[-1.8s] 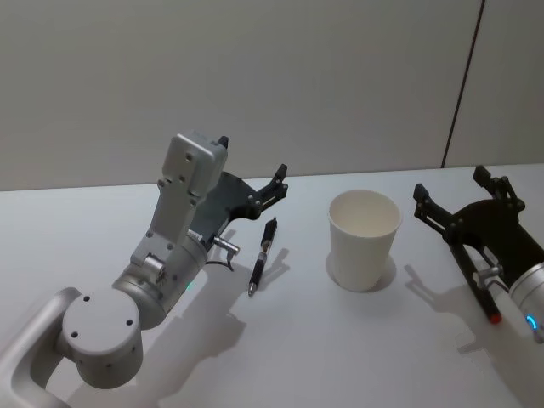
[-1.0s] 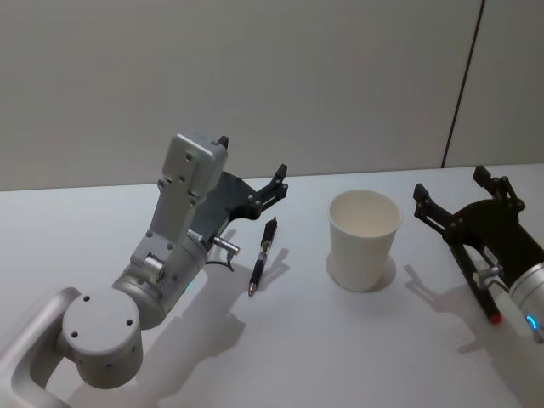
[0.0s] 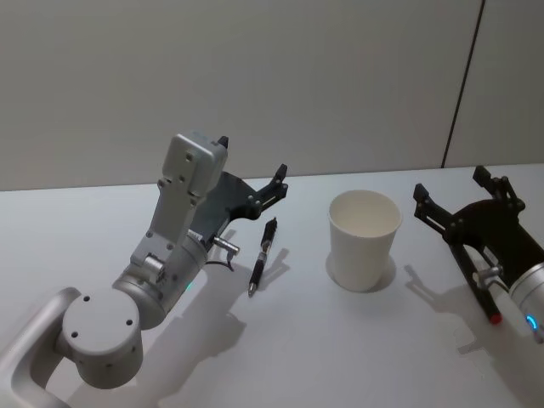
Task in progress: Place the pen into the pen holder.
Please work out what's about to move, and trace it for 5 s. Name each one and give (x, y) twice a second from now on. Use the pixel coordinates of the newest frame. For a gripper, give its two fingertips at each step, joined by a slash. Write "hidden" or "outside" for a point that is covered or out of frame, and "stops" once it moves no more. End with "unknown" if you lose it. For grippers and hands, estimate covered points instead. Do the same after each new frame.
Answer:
robot's right gripper: (418, 189)/(476, 170) (418, 189)/(476, 170) (422, 188)/(479, 170) (444, 201)/(501, 183) (459, 217)/(514, 198) (463, 218)/(519, 205) (458, 224)/(513, 217) (442, 229)/(496, 223) (432, 236)/(485, 228) (425, 243)/(478, 235) (423, 249)/(475, 240)

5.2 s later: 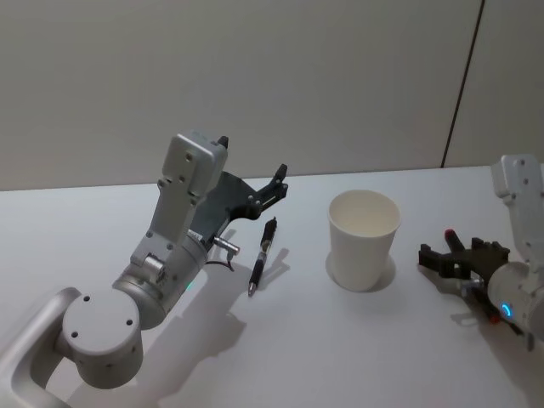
black marker with red ends: (473, 276) (472, 276) (466, 279) (466, 277) (466, 276) (466, 268) (472, 234) (485, 190) (505, 146) (521, 114) (523, 101)
robot's right gripper: (423, 249)/(473, 241) (434, 248)/(460, 244) (443, 248)/(453, 246) (443, 248)/(453, 246) (443, 248)/(453, 246) (444, 238)/(454, 236) (451, 199)/(462, 198) (470, 149)/(482, 149) (498, 97)/(512, 97) (523, 62)/(537, 63) (524, 49)/(539, 50)

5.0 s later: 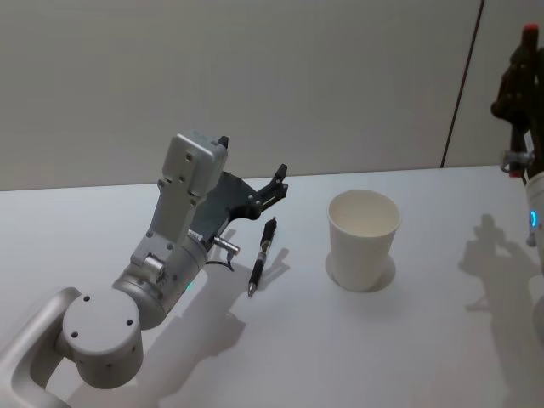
black marker with red ends: (523, 101) (504, 71) (446, 66) (388, 60) (390, 71) (381, 83) (370, 97) (366, 115) (362, 134) (360, 146) (358, 156)
robot's right gripper: (524, 49)/(539, 50) (517, 7)/(531, 9) outside (386, 3)/(400, 3) (384, 17)/(398, 16) (369, 34)/(383, 32) (352, 51)/(365, 48) (348, 71)/(360, 67) (342, 94)/(354, 90) (339, 103)/(351, 99) (334, 111)/(346, 107)

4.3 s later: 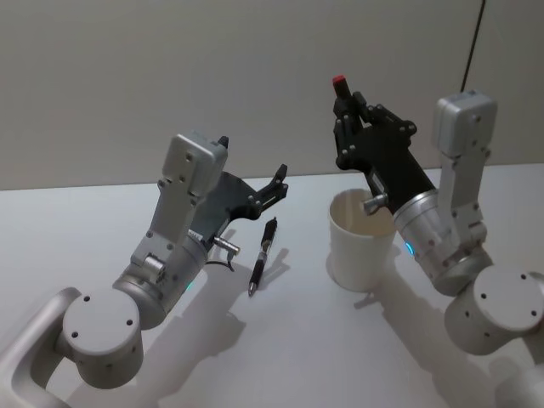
black marker with red ends: (360, 143) (359, 152) (357, 161) (355, 170) (347, 201) (341, 225) stops
robot's left gripper: (225, 143)/(280, 171) (225, 143)/(280, 171) (225, 143)/(280, 171) (225, 143)/(280, 171) (225, 143)/(280, 171) (225, 143)/(280, 171) (225, 143)/(280, 171) (225, 143)/(280, 171) (225, 143)/(280, 171) (225, 146)/(279, 174) (224, 167)/(277, 196)
robot's right gripper: (340, 101)/(352, 97) (337, 107)/(348, 103) (333, 120)/(344, 116) (335, 131)/(346, 127) (326, 135)/(355, 125) (315, 141)/(369, 121) (362, 113)/(420, 95) (439, 128)/(494, 106) (480, 213)/(524, 179) (500, 257)/(537, 217) (506, 270)/(542, 228)

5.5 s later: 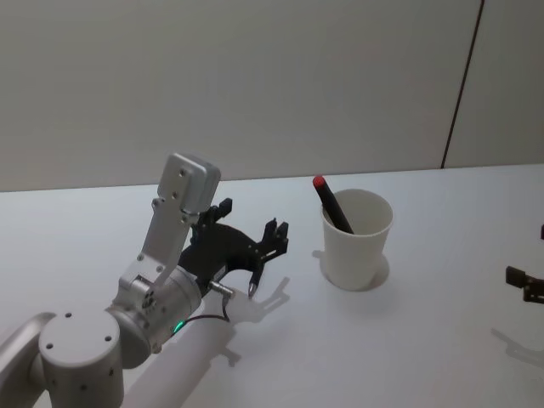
robot's left gripper: (230, 206)/(282, 231) (217, 220)/(271, 237) (216, 229)/(269, 248) (219, 239)/(270, 260) (218, 249)/(269, 269) (220, 255)/(270, 275) (221, 260)/(271, 280) (221, 262)/(271, 282) (225, 264)/(270, 282) (229, 265)/(265, 280) (231, 266)/(262, 279)

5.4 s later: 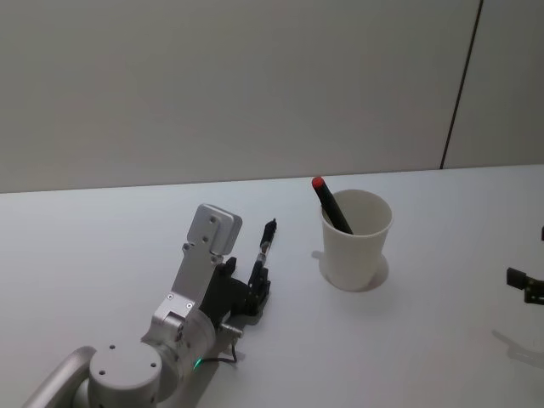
black ballpoint pen: (262, 257) (259, 256) (258, 255) (258, 255) (258, 255) (258, 255) (258, 255) (254, 250) (244, 231) (230, 200) (221, 181)
robot's left gripper: (233, 267)/(260, 278) (236, 269)/(256, 277) (242, 272)/(249, 275) (242, 272)/(249, 275) (242, 272)/(249, 275) (242, 272)/(249, 275) (242, 272)/(249, 275) (241, 268)/(248, 270) (225, 261)/(233, 264) (210, 237)/(217, 239) (203, 199)/(211, 201)

